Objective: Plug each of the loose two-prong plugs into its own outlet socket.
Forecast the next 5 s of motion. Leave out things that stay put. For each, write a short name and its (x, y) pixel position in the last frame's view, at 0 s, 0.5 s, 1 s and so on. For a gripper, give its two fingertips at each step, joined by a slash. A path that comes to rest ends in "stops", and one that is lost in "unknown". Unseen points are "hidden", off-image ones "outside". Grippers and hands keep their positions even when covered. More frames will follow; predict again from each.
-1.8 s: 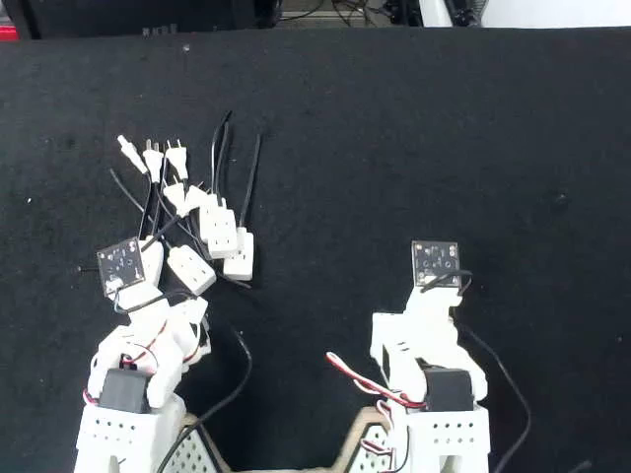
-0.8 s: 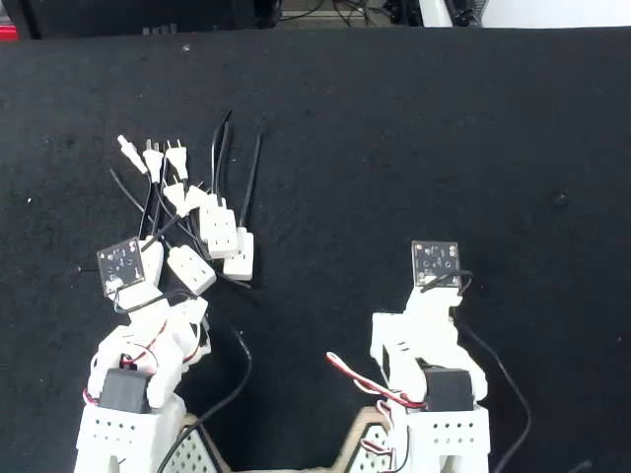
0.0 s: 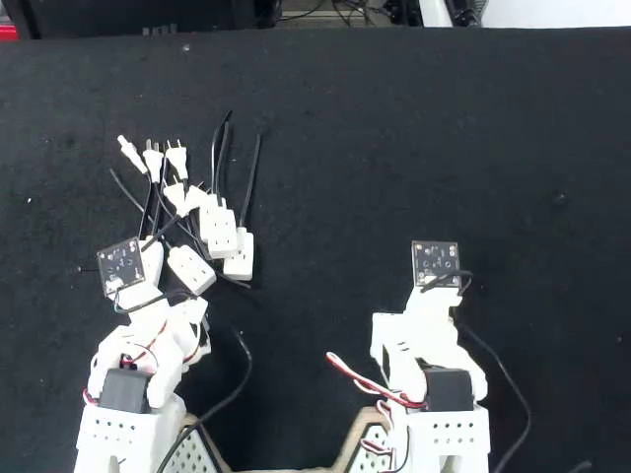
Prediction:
white outlet socket with black cord: (189, 267) (189, 267) (189, 267) (189, 267) (189, 267) (189, 267) (181, 270) (161, 276) (125, 266) (80, 244) (83, 240)
white outlet socket with black cord: (145, 262) (145, 262) (145, 262) (145, 262) (145, 262) (145, 262) (145, 262) hidden hidden hidden (87, 247)
white outlet socket with black cord: (222, 229) (222, 229) (222, 229) (222, 229) (222, 229) (222, 227) (225, 223) (232, 217) stops
left gripper: (170, 317)/(160, 320) (197, 325)/(187, 325) (150, 301)/(141, 298) (54, 240)/(41, 246) (87, 266)/(65, 271) (158, 262)/(126, 269) (192, 262)/(157, 271) (173, 271)/(144, 278) (140, 262)/(112, 269) (97, 241)/(68, 249) (99, 235)/(70, 241)
right gripper: (412, 311)/(422, 311) (410, 299)/(420, 299) (396, 281)/(407, 277) (434, 237)/(447, 234) (418, 177)/(434, 172) (377, 237)/(390, 232) (353, 273)/(364, 268) (353, 273)/(364, 268) (350, 267)/(361, 262) (344, 256)/(356, 252) (351, 248)/(363, 245)

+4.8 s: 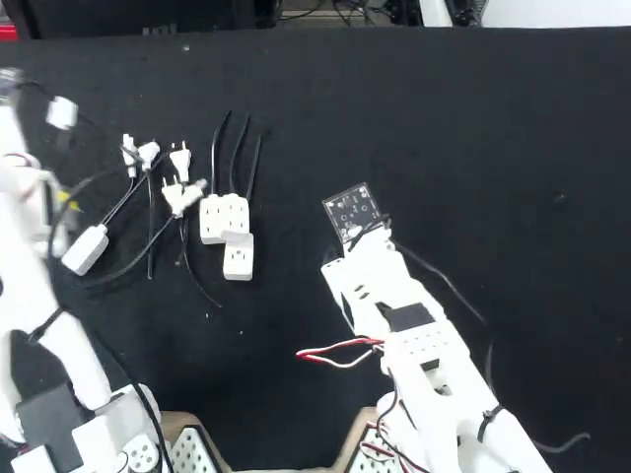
white outlet socket with black cord: (52, 232) (128, 252) (205, 273) (281, 294) (281, 294) (281, 294) (281, 294) (281, 294) (281, 294) (281, 294) (290, 296)
white outlet socket with black cord: (87, 247) (87, 247) (87, 247) (87, 247) hidden hidden hidden (84, 246) hidden (74, 244) (74, 244)
white outlet socket with black cord: (239, 252) hidden hidden hidden hidden hidden (177, 255) hidden (174, 257) stops
white outlet socket with black cord: (235, 215) hidden hidden hidden hidden hidden (245, 205) hidden (205, 188) (206, 193) (206, 196)
white outlet socket with black cord: (213, 217) (213, 217) (213, 217) (213, 217) (197, 215) (182, 214) (170, 213) hidden (145, 216) hidden (145, 216)
white two-prong plug with black cord: (188, 197) (190, 198) (192, 198) (194, 199) hidden hidden hidden hidden hidden hidden (148, 187)
white two-prong plug with black cord: (174, 196) (174, 196) (174, 196) (174, 196) hidden hidden hidden (142, 193) hidden hidden (128, 188)
white two-prong plug with black cord: (181, 164) (181, 164) (181, 164) (181, 164) hidden hidden hidden (167, 160) hidden hidden (152, 157)
white two-prong plug with black cord: (148, 156) (148, 156) (148, 156) (148, 156) hidden hidden hidden (141, 150) hidden (130, 146) (130, 146)
white two-prong plug with black cord: (129, 155) (129, 155) (129, 155) (129, 155) hidden hidden hidden (126, 153) (117, 149) stops
left gripper: (71, 229)/(41, 236) (142, 246)/(113, 248) (213, 263)/(184, 259) (284, 280)/(255, 270) (247, 257)/(220, 251) (210, 235)/(185, 232) (195, 217)/(171, 216) (268, 216)/(240, 210) (204, 206)/(174, 206) (200, 231)/(171, 231) (246, 287)/(222, 282)
right gripper: (341, 250)/(353, 246) (366, 246)/(379, 243) (392, 241)/(404, 240) (417, 236)/(430, 237) stops

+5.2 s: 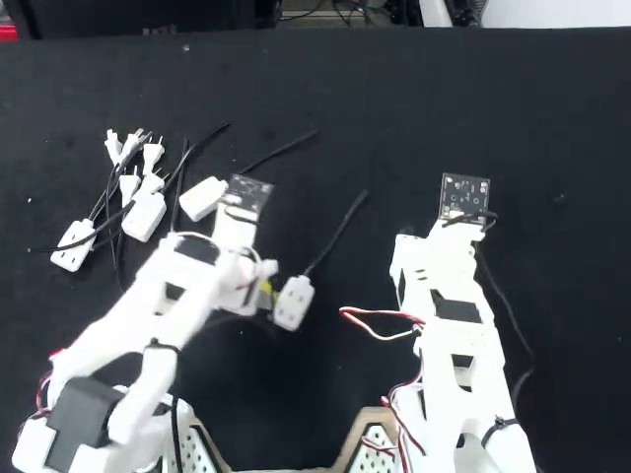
white outlet socket with black cord: (296, 298) (306, 305) (306, 305) (306, 305) (281, 300) (242, 305) (239, 310) (260, 308) (282, 306) (313, 290) (328, 281)
left gripper: (270, 311)/(248, 304) (290, 263)/(262, 256) (317, 266)/(296, 257) (328, 274)/(302, 258) (291, 260)/(271, 251) (248, 247)/(231, 246) (239, 258)/(222, 256) (243, 278)/(227, 275) (248, 298)/(232, 293) (299, 306)/(282, 298) (308, 253)/(289, 252)

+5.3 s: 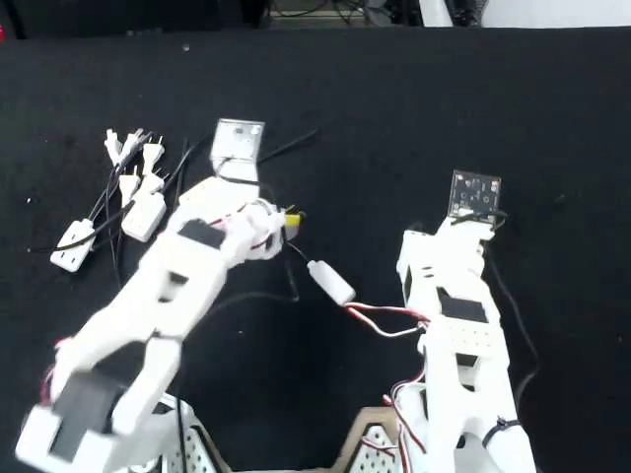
white outlet socket with black cord: (328, 281) (321, 287) (314, 294) hidden hidden hidden hidden (361, 305) (361, 305) hidden hidden
left gripper: (299, 215)/(280, 219) (260, 243)/(243, 241) (228, 247)/(210, 246) (214, 255)/(196, 256) (202, 262)/(184, 264) (200, 262)/(182, 264) (195, 263)/(178, 266) (187, 264)/(171, 268) (171, 249)/(154, 254) (140, 243)/(125, 248) (108, 249)/(96, 251)
right gripper: (423, 233)/(436, 234) (417, 237)/(431, 237) (393, 254)/(410, 249) (349, 285)/(369, 270) (320, 312)/(339, 288) (350, 325)/(354, 298) (367, 327)/(365, 298) (365, 310)/(375, 285) (354, 300)/(373, 285) (347, 301)/(366, 289) (346, 302)/(365, 290)

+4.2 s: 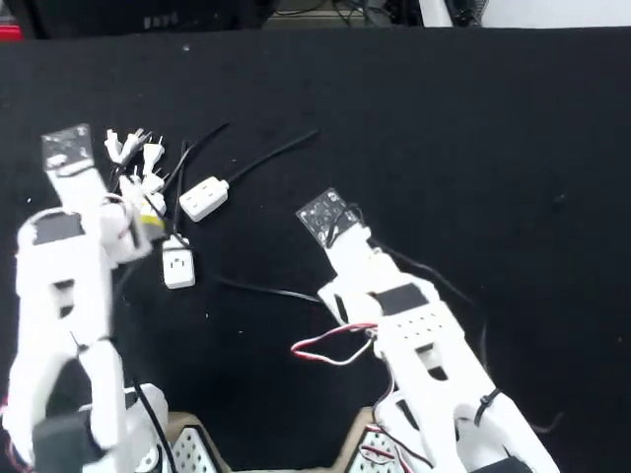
left gripper: (160, 239)/(143, 245) (127, 246)/(113, 249) (95, 252)/(84, 253) (62, 258)/(54, 256) (61, 258)/(48, 255) (83, 241)/(61, 243) (108, 229)/(76, 233) (119, 248)/(84, 241) (112, 250)/(87, 244) (105, 241)/(85, 237) (98, 225)/(80, 222)

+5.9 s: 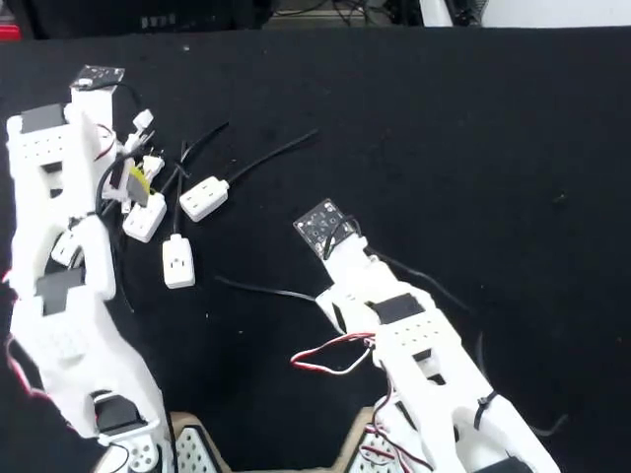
white outlet socket with black cord: (72, 242) (78, 237) (89, 233) (85, 238) hidden (83, 243) stops
white two-prong plug with black cord: hidden hidden (145, 166) hidden hidden (298, 198) (356, 205) hidden hidden hidden hidden
white two-prong plug with black cord: (130, 146) (130, 146) (139, 132) (133, 141) hidden (132, 143) (132, 143) hidden hidden hidden (132, 143)
left gripper: (145, 204)/(118, 197) (151, 189)/(128, 185) (146, 179)/(132, 174) (121, 151)/(108, 151) (176, 155)/(161, 154) (292, 191)/(274, 186) (341, 194)/(311, 188) (286, 212)/(259, 210) (210, 237)/(190, 239) (195, 245)/(179, 248) (196, 246)/(180, 251)
right gripper: (345, 304)/(364, 292) (345, 304)/(364, 292) (345, 304)/(364, 292) (348, 299)/(366, 288) (366, 276)/(383, 269) (459, 276)/(474, 276) (484, 293)/(498, 295) (445, 270)/(466, 272) (397, 236)/(424, 237) (378, 220)/(409, 221) (372, 213)/(404, 214)

